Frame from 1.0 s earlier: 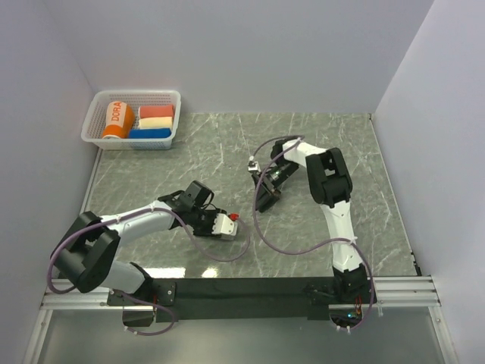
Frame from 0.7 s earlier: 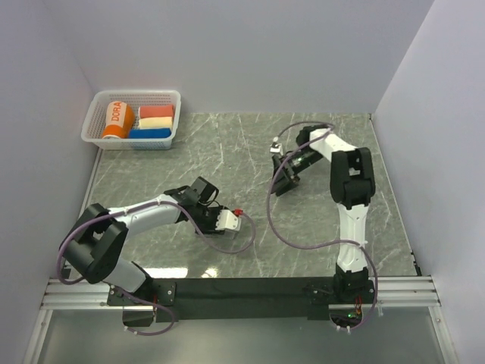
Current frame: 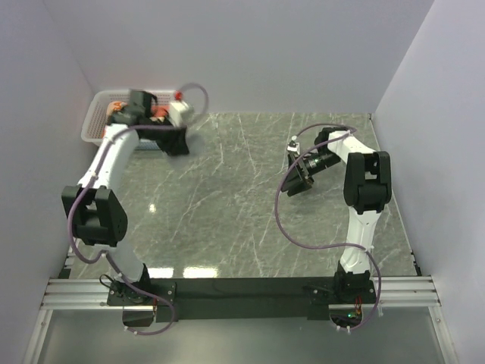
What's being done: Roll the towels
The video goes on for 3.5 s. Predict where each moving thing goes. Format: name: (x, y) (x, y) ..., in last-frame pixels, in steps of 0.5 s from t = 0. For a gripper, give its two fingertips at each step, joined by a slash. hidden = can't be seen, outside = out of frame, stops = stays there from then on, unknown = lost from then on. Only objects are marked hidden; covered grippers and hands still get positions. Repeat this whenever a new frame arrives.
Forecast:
gray rolled towel: (188, 143) (137, 106) (143, 110) (160, 118) stops
robot's left gripper: (184, 147)/(189, 152) (134, 106)/(142, 107) (140, 111)/(147, 110) (158, 118)/(165, 117) (160, 120)/(169, 119) (154, 118)/(174, 114) (135, 87)/(160, 87) (156, 159)/(179, 165)
robot's right gripper: (282, 190)/(288, 195) (281, 194)/(286, 199) (280, 194)/(286, 200) (280, 194)/(285, 200) (280, 194)/(285, 200) (280, 194)/(286, 200) (292, 183)/(299, 187) (303, 197)/(317, 194)

